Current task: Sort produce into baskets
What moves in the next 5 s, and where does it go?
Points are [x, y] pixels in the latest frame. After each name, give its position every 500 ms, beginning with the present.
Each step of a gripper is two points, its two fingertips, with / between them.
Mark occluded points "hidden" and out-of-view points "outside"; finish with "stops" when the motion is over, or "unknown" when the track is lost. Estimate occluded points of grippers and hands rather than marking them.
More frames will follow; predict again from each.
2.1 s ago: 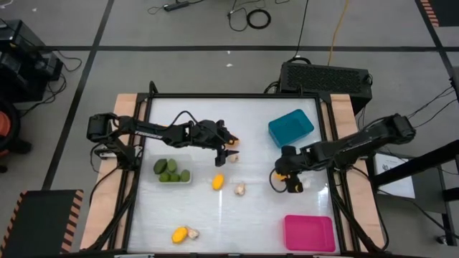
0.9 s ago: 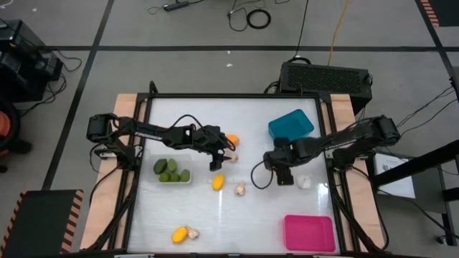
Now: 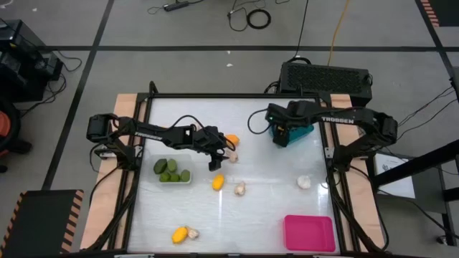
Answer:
orange oval fruit: [232, 140] [232, 140] [232, 140] [231, 140] [226, 139] [217, 141] [217, 139] [216, 138] [217, 138] [238, 128] [269, 123]
robot's left gripper: [227, 146]/[228, 158] [229, 146]/[231, 157] [231, 128]/[232, 140] [232, 128]/[235, 141] [231, 132]/[234, 146] [233, 129]/[235, 143] [221, 130]/[223, 144] [217, 130]/[221, 144] [218, 133]/[221, 145] [238, 127]/[240, 135] [272, 118]/[274, 126]
robot's right gripper: [281, 132]/[286, 122] [282, 138]/[287, 126] [274, 163]/[278, 151] [269, 170]/[271, 157] stops

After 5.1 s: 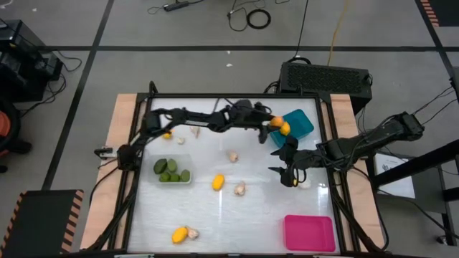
orange oval fruit: [275, 122] [284, 128] [290, 135] stops
robot's left gripper: [279, 119]/[281, 127] [286, 124]/[288, 134] [278, 118]/[280, 131] [237, 139]/[237, 153] [229, 164]/[232, 179] [216, 173]/[228, 183] [213, 176]/[225, 184] [213, 175]/[224, 184] [220, 173]/[228, 185] [223, 170]/[232, 182] [222, 170]/[232, 179]
robot's right gripper: [269, 168]/[271, 155] [270, 168]/[272, 155] [271, 168]/[273, 156] [271, 168]/[274, 156] [275, 181]/[276, 168] [279, 187]/[278, 174] [283, 193]/[281, 179] [284, 195]/[282, 182] [284, 195]/[283, 182] [283, 195]/[283, 182] [286, 200]/[285, 187]

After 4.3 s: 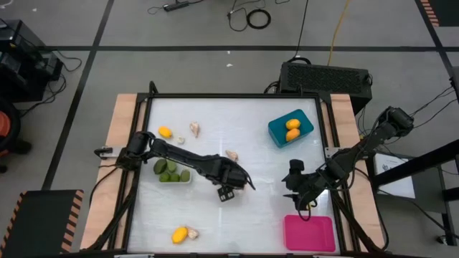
robot's left gripper: [221, 171]/[226, 185] [223, 169]/[233, 179] [221, 173]/[232, 181] [220, 173]/[230, 183] [220, 174]/[230, 184] [221, 175]/[230, 185] [223, 175]/[232, 185] [224, 173]/[233, 182] [225, 172]/[232, 179] [231, 170]/[236, 180] [233, 172]/[237, 182]
robot's right gripper: [284, 195]/[282, 182] [285, 199]/[284, 185] [288, 202]/[287, 188] [285, 198]/[286, 185] [282, 198]/[285, 186] [279, 202]/[283, 190] stops

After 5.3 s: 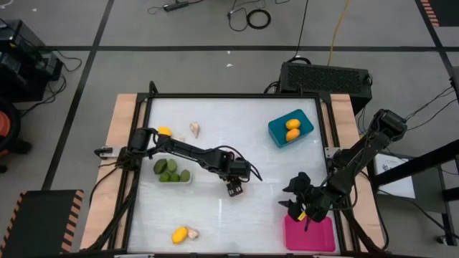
yellow lemon: hidden hidden hidden [245, 176] [263, 153] [273, 139] [283, 126] [283, 124] [279, 127] stops
robot's left gripper: [233, 172]/[237, 182] [233, 172]/[237, 182] [235, 172]/[238, 182] [241, 174]/[242, 181] [262, 151]/[263, 159] [275, 129]/[277, 136] [285, 123]/[287, 130] [278, 117]/[282, 129] [221, 136]/[224, 150] [178, 143]/[185, 155] [164, 126]/[174, 132]
robot's right gripper: [279, 202]/[283, 191] [278, 201]/[282, 190] [278, 201]/[282, 190] [278, 201]/[282, 190] [278, 195]/[283, 184] [278, 193]/[283, 182] [277, 191]/[282, 180] [276, 189]/[281, 178] [269, 180]/[274, 168] [263, 180]/[268, 168] [262, 180]/[266, 168]

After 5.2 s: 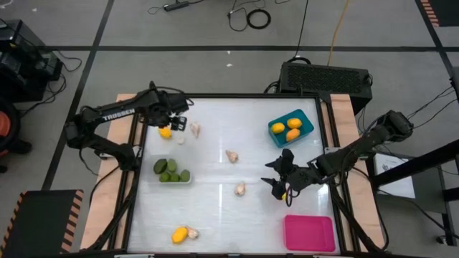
yellow lemon: [165, 132] [165, 132] [164, 132] [164, 132] [164, 132] [164, 131] [165, 131] [186, 119] [229, 115] [275, 120] [280, 128]
robot's left gripper: [160, 125]/[172, 127] [158, 128]/[170, 126] [160, 134]/[171, 130] [158, 135]/[169, 130] [157, 133]/[167, 128] [158, 132]/[168, 128] [160, 130]/[168, 128] [174, 120]/[181, 119] [239, 106]/[243, 111] [276, 117]/[279, 123] [285, 121]/[287, 127]
robot's right gripper: [261, 177]/[265, 165] [261, 174]/[265, 161] [264, 174]/[267, 161] [265, 174]/[266, 161] [265, 175]/[266, 161] [266, 177]/[266, 164] [266, 178]/[267, 165] [267, 181]/[267, 167] [267, 185]/[271, 174] [269, 190]/[274, 181] [271, 188]/[276, 178]

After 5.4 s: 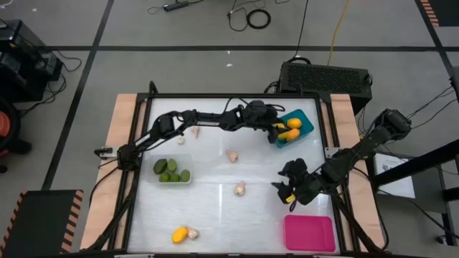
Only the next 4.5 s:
yellow lemon: [278, 128] [277, 127] [277, 127] [277, 123] [277, 119] stops
yellow lemon: [283, 134] [282, 135] [282, 135] [280, 132] [279, 128] hidden [280, 125] stops
robot's left gripper: [284, 122]/[287, 130] [267, 110]/[271, 120] [242, 111]/[246, 122] [225, 113]/[230, 124] [224, 119]/[227, 131] [210, 135]/[212, 147] [201, 195]/[201, 209] [195, 220]/[194, 236] [188, 223]/[189, 237] [186, 238]/[185, 253]
robot's right gripper: [272, 183]/[278, 174] [281, 162]/[290, 156] [287, 152]/[287, 152] [283, 142]/[284, 142] [282, 132]/[282, 132] [269, 137]/[269, 137] [255, 154]/[255, 154] [260, 182]/[260, 182] [256, 184]/[256, 184] [251, 183]/[251, 183]

